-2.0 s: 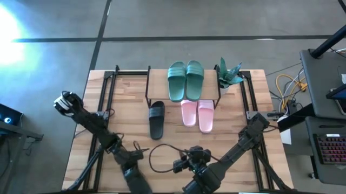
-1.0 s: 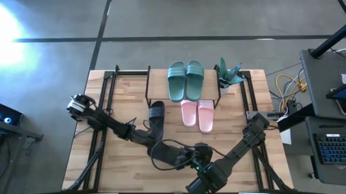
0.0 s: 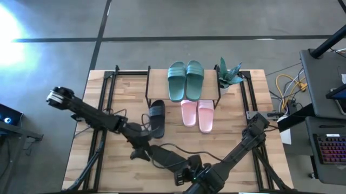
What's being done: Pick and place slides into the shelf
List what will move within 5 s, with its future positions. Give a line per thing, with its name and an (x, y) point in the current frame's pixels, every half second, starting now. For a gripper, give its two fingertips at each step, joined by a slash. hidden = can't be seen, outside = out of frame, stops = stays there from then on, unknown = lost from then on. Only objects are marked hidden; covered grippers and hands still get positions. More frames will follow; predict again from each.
black slide sandal: (169, 160) (171, 160) (174, 163) (175, 157) (175, 157) (174, 155) (173, 153) stops
robot's left gripper: (153, 155)/(151, 160) (150, 146)/(150, 153) (154, 155)/(153, 162) (155, 159)/(154, 166) (155, 158)/(154, 166) (156, 159)/(155, 166) (157, 158)/(155, 165) (163, 145)/(163, 152) (163, 146)/(163, 153) (137, 165)/(135, 172) (132, 173)/(132, 173)
robot's right gripper: (184, 170)/(186, 170) (178, 179)/(180, 178) (188, 168)/(190, 168) (186, 141)/(189, 141) (189, 156)/(191, 155) (186, 158)/(188, 157) (183, 151)/(186, 150) (183, 169)/(185, 169) (178, 172)/(181, 171) (174, 175)/(175, 175) (170, 179)/(170, 179)

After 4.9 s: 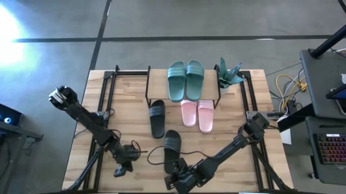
black slide sandal: (172, 152) (172, 152) (172, 149) (172, 137) (173, 127) (173, 118) stops
black slide sandal: (157, 119) (157, 119) (157, 119) (157, 119) (157, 119) (157, 119) (157, 119) (158, 106) stops
robot's left gripper: (132, 172)/(132, 172) (132, 172)/(132, 172) (131, 171)/(131, 171) (132, 171)/(132, 171) (134, 169)/(134, 169) (145, 154)/(145, 155) (157, 144)/(157, 144) (160, 126)/(160, 126) (160, 130)/(161, 130) (151, 139)/(151, 139) (151, 138)/(151, 138)
robot's right gripper: (170, 179)/(170, 179) (171, 179)/(171, 179) (171, 173)/(171, 173) (171, 159)/(171, 159) (173, 144)/(173, 144) (172, 136)/(172, 136) (175, 141)/(176, 141) (178, 144)/(178, 144) (180, 147)/(181, 147) (172, 142)/(172, 142) (172, 128)/(172, 128)

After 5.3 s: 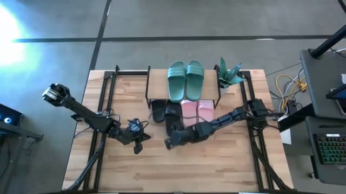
black slide sandal: (173, 118) (173, 110) (172, 103) (172, 101) (172, 101) (172, 101) (172, 101) (172, 99) stops
black slide sandal: (158, 105) (158, 105) (158, 105) (158, 102) (158, 99) stops
pink slide sandal: (189, 108) (189, 106) (189, 104) (189, 103) (189, 103) (189, 103) (189, 103) (189, 103) (189, 103) (189, 103) (189, 99)
robot's left gripper: (151, 138)/(151, 138) (150, 137)/(150, 137) (150, 137)/(151, 137) (154, 132)/(154, 132) (158, 118)/(158, 118) (157, 123)/(157, 124) (146, 133)/(146, 133) (143, 134)/(143, 134) stops
robot's right gripper: (170, 138)/(170, 138) (172, 135)/(172, 135) (169, 120)/(169, 120) (169, 137)/(169, 137) (178, 148)/(179, 148) (180, 147)/(180, 147) (170, 134)/(170, 134) (171, 116)/(171, 116) (167, 122)/(167, 122) (186, 134)/(187, 134) (186, 114)/(186, 114)

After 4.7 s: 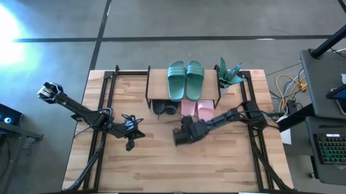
pink slide sandal: (189, 103) (189, 97) stops
pink slide sandal: (205, 114) (205, 114) (205, 114) (205, 104) (204, 96) stops
robot's left gripper: (145, 136)/(145, 136) (145, 136)/(145, 136) (145, 136)/(145, 136) (145, 136)/(145, 136) (145, 136)/(145, 136) (148, 136)/(148, 136) (160, 117)/(160, 117) (143, 104)/(143, 104) (136, 108)/(136, 108) stops
robot's right gripper: (186, 126)/(186, 126) (183, 119)/(183, 119) (203, 142)/(203, 142) (204, 125)/(204, 125) (204, 111)/(204, 111) (197, 132)/(197, 132) (169, 139)/(169, 139) (193, 114)/(193, 114) (211, 109)/(211, 109) (227, 107)/(227, 107) (224, 109)/(224, 109)

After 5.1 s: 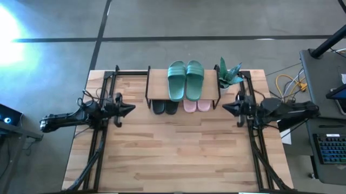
robot's right gripper: (222, 106)/(222, 106) (219, 102)/(219, 102) (218, 103)/(218, 103) (218, 103)/(218, 103) (218, 103)/(218, 103) (222, 100)/(222, 100) (223, 99)/(223, 99) (219, 108)/(219, 108) (219, 120)/(219, 120) stops

